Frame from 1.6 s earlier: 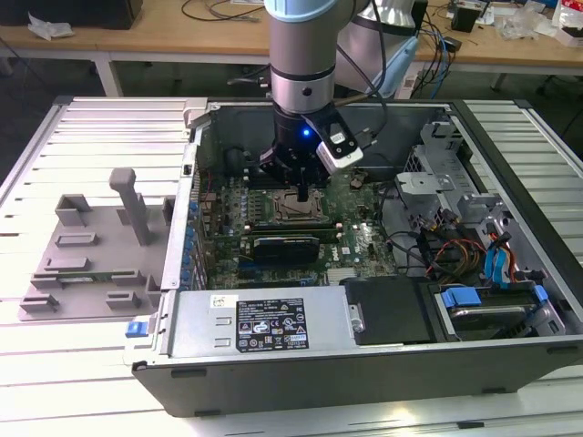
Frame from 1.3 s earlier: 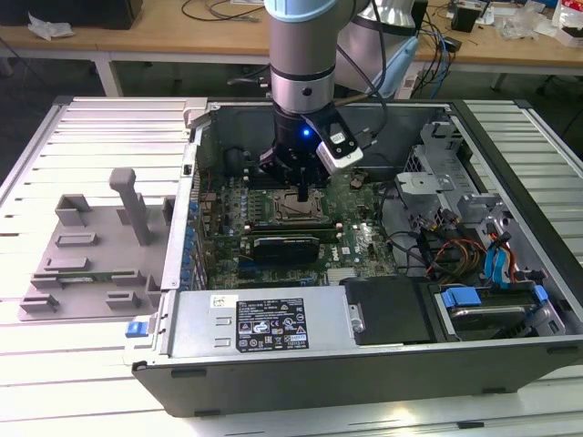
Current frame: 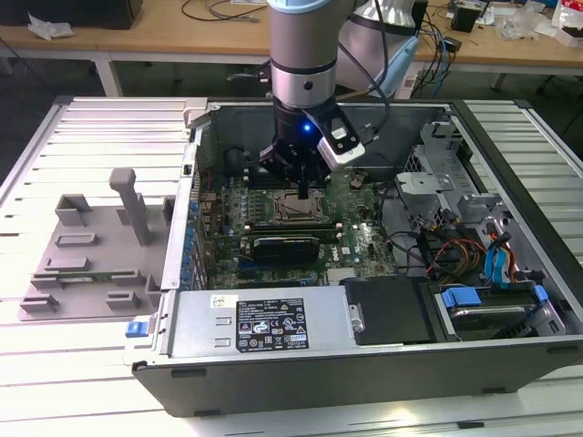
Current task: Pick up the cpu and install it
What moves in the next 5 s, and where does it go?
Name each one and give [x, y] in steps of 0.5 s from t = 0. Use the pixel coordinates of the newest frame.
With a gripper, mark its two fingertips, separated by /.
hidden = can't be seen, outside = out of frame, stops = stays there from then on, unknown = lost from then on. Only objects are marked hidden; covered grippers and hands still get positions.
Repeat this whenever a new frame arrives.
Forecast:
gripper: [303, 196]/[303, 196] [305, 205]/[305, 205] [302, 209]/[302, 209] [300, 210]/[300, 210] [297, 210]/[296, 210] [292, 212]/[291, 212] [288, 214]/[288, 214] [283, 215]/[282, 215] [280, 216]/[279, 216] stops

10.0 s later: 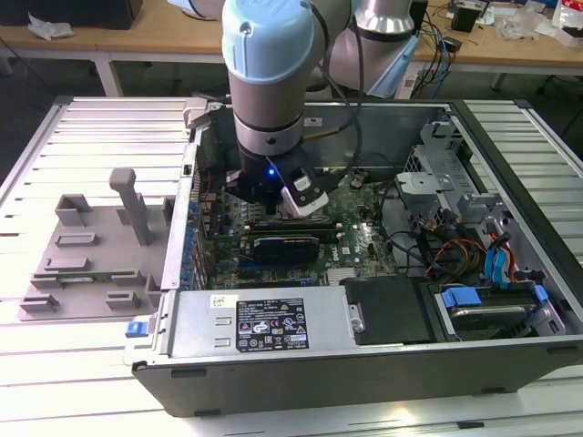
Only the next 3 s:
gripper: [273, 212]/[272, 212] [285, 215]/[284, 215] [295, 214]/[295, 214] [294, 209]/[294, 209] [294, 202]/[293, 202] [300, 201]/[300, 201] [301, 199]/[300, 199]

